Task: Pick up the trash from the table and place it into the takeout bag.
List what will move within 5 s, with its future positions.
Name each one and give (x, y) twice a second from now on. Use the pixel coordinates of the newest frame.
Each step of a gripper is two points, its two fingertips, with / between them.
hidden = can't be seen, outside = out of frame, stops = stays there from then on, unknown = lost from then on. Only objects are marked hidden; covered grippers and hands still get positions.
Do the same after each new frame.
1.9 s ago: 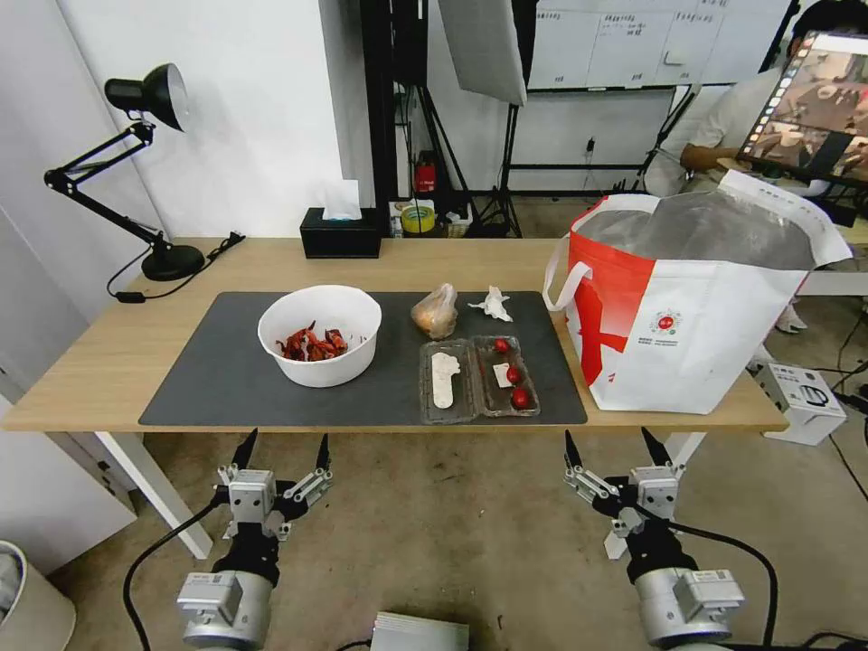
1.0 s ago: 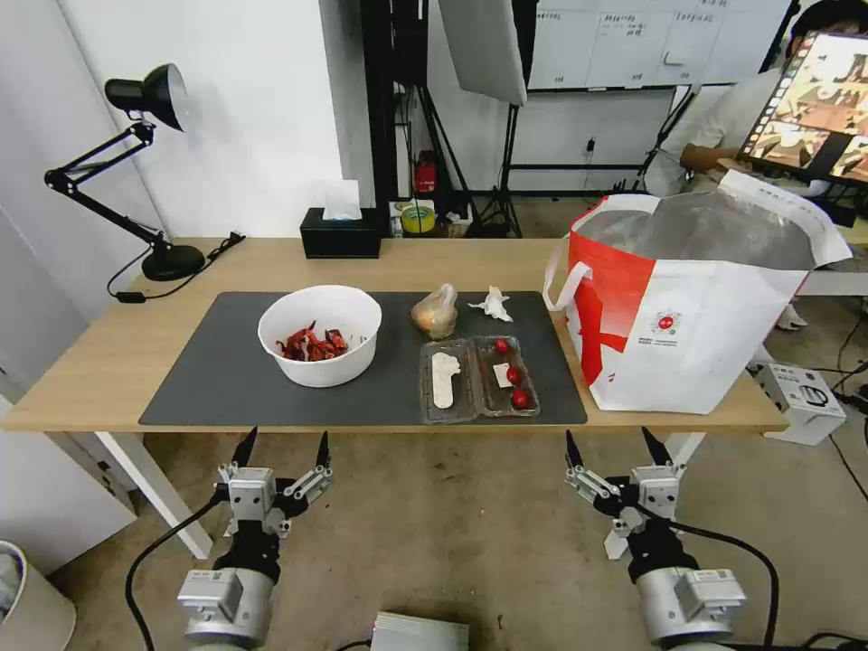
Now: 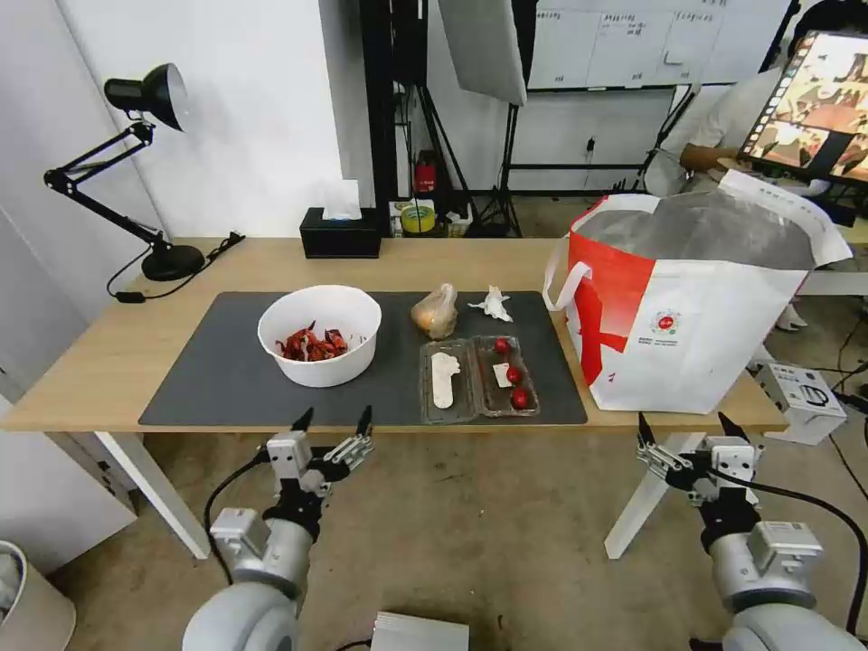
clear plastic clamshell box: (479, 380) (479, 380) (479, 380) (479, 380) (476, 377) (472, 374) (471, 370) (484, 362) (491, 363) stops
robot's left gripper: (312, 412)/(372, 408) (392, 417)/(434, 397) (456, 426)/(493, 399) (475, 433)/(512, 405) (466, 431)/(500, 402) (454, 420)/(486, 391) (443, 411)/(473, 382) (446, 378)/(480, 353) (475, 374)/(514, 357) (473, 368)/(500, 370) (480, 370)/(481, 371)
robot's right gripper: (722, 418)/(642, 417) (720, 417)/(640, 418) (728, 425)/(647, 424) (734, 432)/(654, 429) (727, 435)/(649, 432) (723, 437)/(646, 434) (719, 440)/(643, 437) (716, 442)/(640, 439) (713, 443)/(638, 439) (673, 424)/(607, 417) (610, 398)/(564, 380)

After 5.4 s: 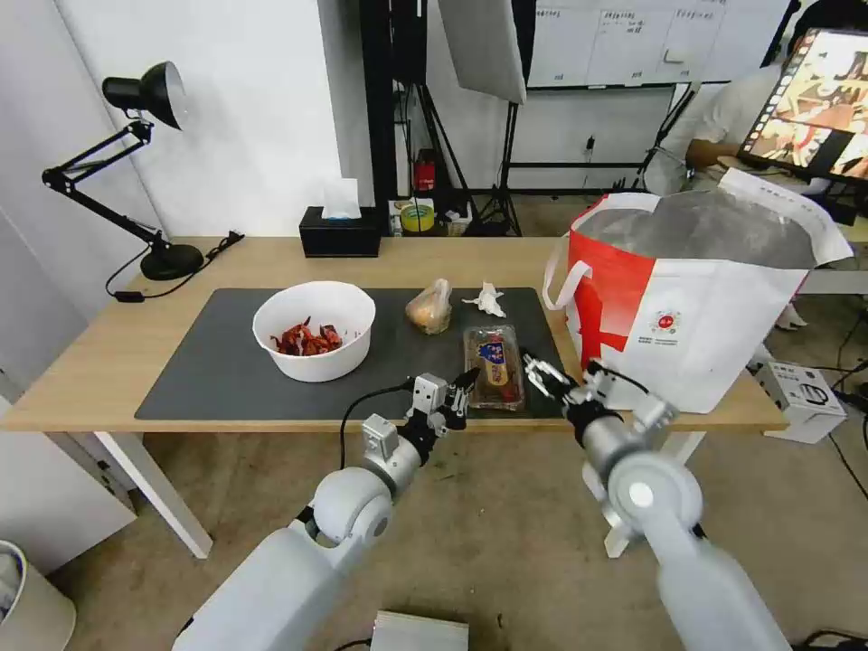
clear plastic clamshell box: (492, 368) (492, 368) (491, 367) (488, 367) (483, 368) (480, 369) (481, 373) (499, 376) (537, 350) (637, 248) (768, 160)
robot's left gripper: (478, 369)/(478, 370) (500, 378)/(501, 378) (499, 392)/(499, 393) (498, 392)/(498, 392) (496, 394)/(496, 394) (482, 385)/(489, 388) (417, 363)/(450, 375) (350, 375)/(404, 385) (291, 384)/(348, 391) (264, 388)/(326, 395) (262, 387)/(325, 393)
robot's right gripper: (559, 374)/(522, 351) (532, 364)/(497, 339) (520, 365)/(487, 339) (509, 364)/(478, 341) (496, 364)/(482, 354) (490, 361)/(490, 361) (492, 365)/(492, 365) (505, 360)/(505, 360) (554, 325)/(554, 324) (649, 226)/(649, 226) (798, 140)/(798, 140)

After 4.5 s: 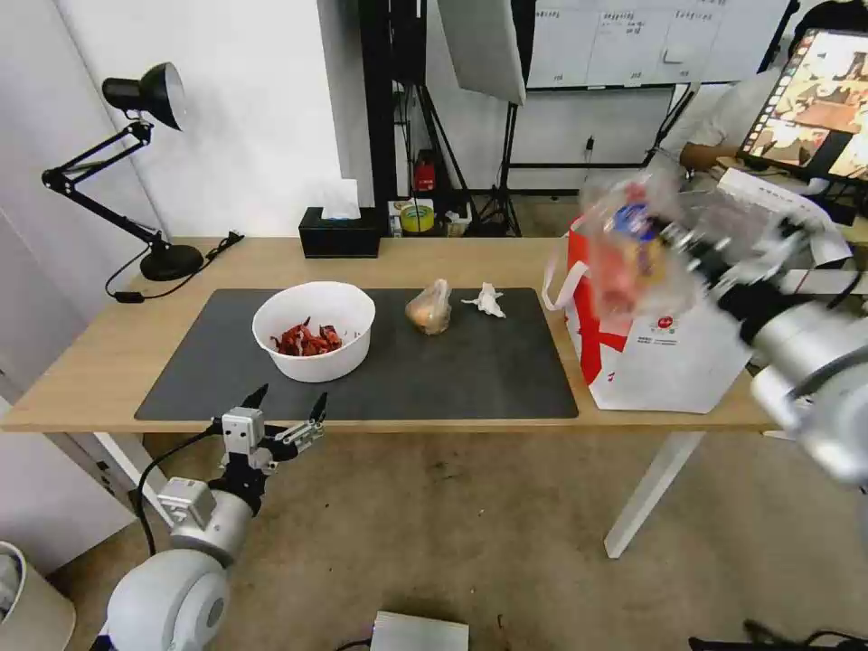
clear plastic clamshell box: (637, 248) (768, 160) (745, 187) hidden hidden hidden hidden hidden hidden hidden hidden
robot's left gripper: (264, 388)/(326, 395) (262, 387)/(325, 393) (268, 387)/(330, 393) (267, 391)/(329, 395) (254, 394)/(316, 395) (245, 396)/(307, 395) (253, 388)/(316, 389) (253, 396)/(315, 396) (258, 400)/(320, 400) (268, 417)/(331, 417) (267, 419)/(329, 420)
robot's right gripper: (649, 226)/(649, 226) (798, 140)/(798, 140) (784, 164)/(784, 163) (717, 207)/(717, 207) (726, 218)/(714, 191) (734, 199)/(691, 170) (699, 233)/(638, 230) (686, 295)/(623, 295) (661, 378)/(598, 376) (636, 416)/(572, 414) (616, 422)/(554, 423)

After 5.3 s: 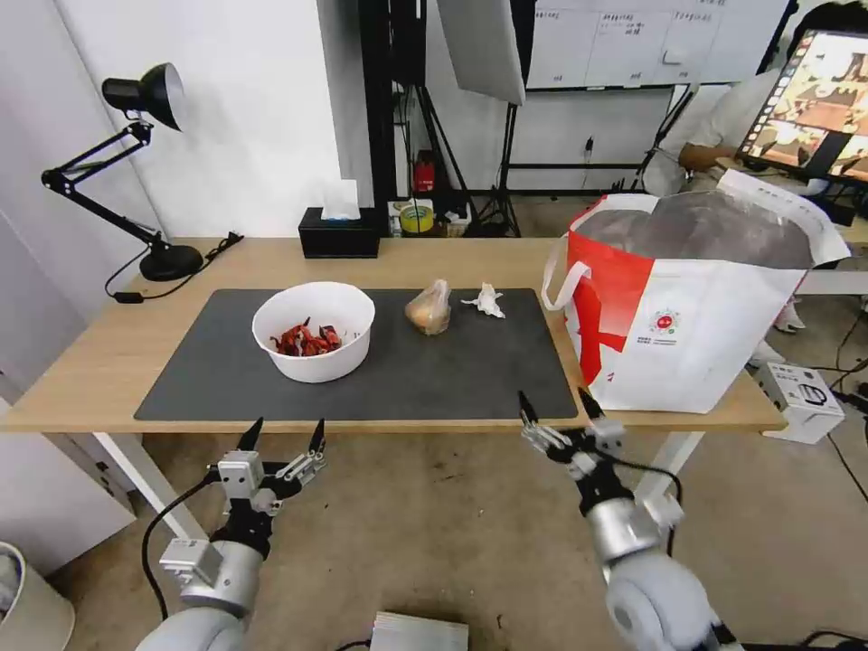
crumpled white tissue: (486, 301) (486, 301) (486, 301) (486, 301) (486, 301) hidden hidden hidden (496, 299) (530, 330) (626, 278)
robot's left gripper: (260, 422)/(324, 422) (244, 429)/(309, 425) (228, 425)/(294, 419) (225, 429)/(290, 422) (216, 435)/(281, 427) (221, 437)/(285, 429) (226, 441)/(289, 433) (224, 440)/(287, 433) (221, 430)/(284, 424) (232, 420)/(294, 416) (238, 418)/(298, 415)
robot's right gripper: (580, 395)/(523, 399) (538, 329)/(487, 333) (521, 275)/(475, 273) (516, 282)/(470, 280) (512, 294)/(467, 291) (500, 303)/(470, 301) (490, 303)/(485, 302) (489, 299)/(489, 299) (485, 302)/(485, 302) (508, 334)/(507, 334) (590, 312)/(589, 312)

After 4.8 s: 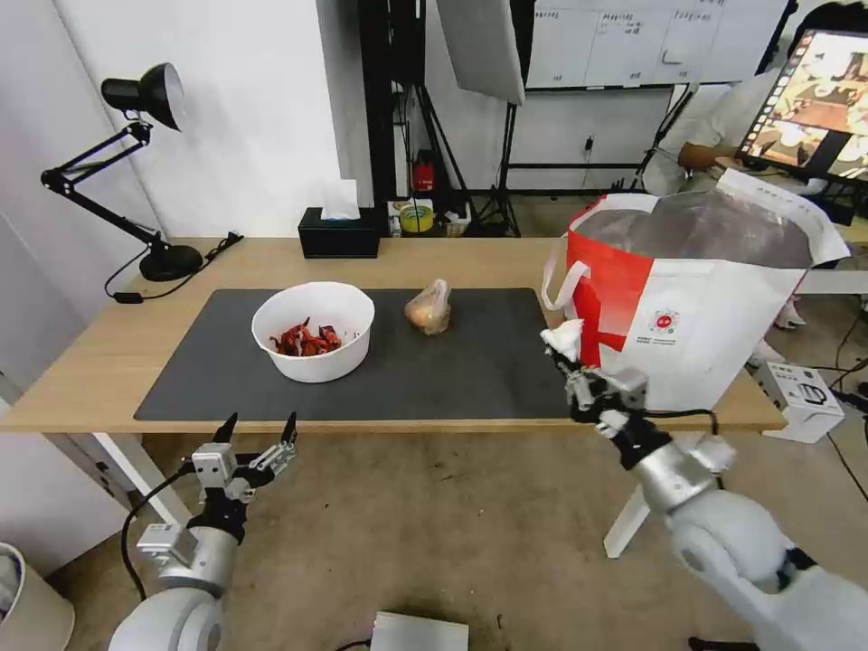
crumpled white tissue: (563, 339) (720, 187) (715, 199) (710, 211) (707, 215) hidden hidden hidden hidden hidden hidden
robot's left gripper: (234, 417)/(295, 415) (243, 418)/(303, 417) (246, 413)/(306, 412) (266, 378)/(326, 371) (267, 376)/(328, 370) (268, 380)/(328, 374) (271, 382)/(330, 376) (271, 387)/(330, 381) (266, 391)/(326, 385) (271, 396)/(330, 391) (269, 401)/(329, 396)
robot's right gripper: (548, 347)/(548, 347) (702, 191)/(702, 191) (766, 135)/(766, 135) (701, 212)/(700, 212) (700, 229)/(681, 227) (723, 235)/(670, 230) (733, 233)/(670, 227) (738, 209)/(676, 200) (734, 193)/(669, 189) (712, 188)/(642, 194) (716, 200)/(641, 211)

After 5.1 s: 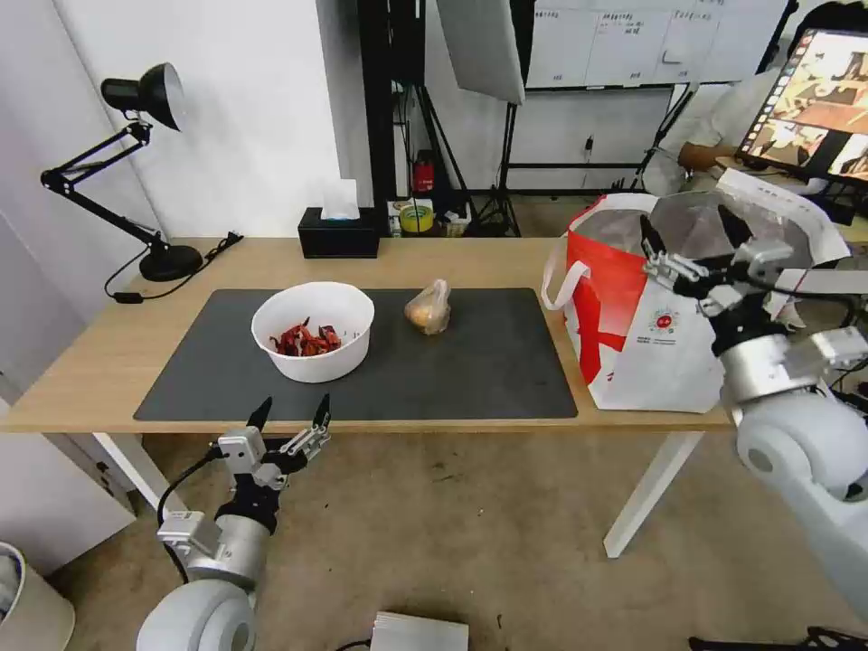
robot's left gripper: (268, 402)/(328, 397) (270, 404)/(330, 400) (273, 408)/(334, 404) (283, 422)/(344, 425) (297, 437)/(358, 442) (288, 440)/(350, 444) (282, 441)/(344, 444) stops
robot's right gripper: (720, 212)/(644, 224) (731, 268)/(653, 278) (724, 342)/(647, 344) (710, 400)/(636, 395) (686, 414)/(614, 411) (679, 415)/(608, 413) (658, 409)/(589, 410) (593, 351)/(535, 357) (546, 317)/(495, 321) (504, 281)/(455, 283) (481, 278)/(434, 276)

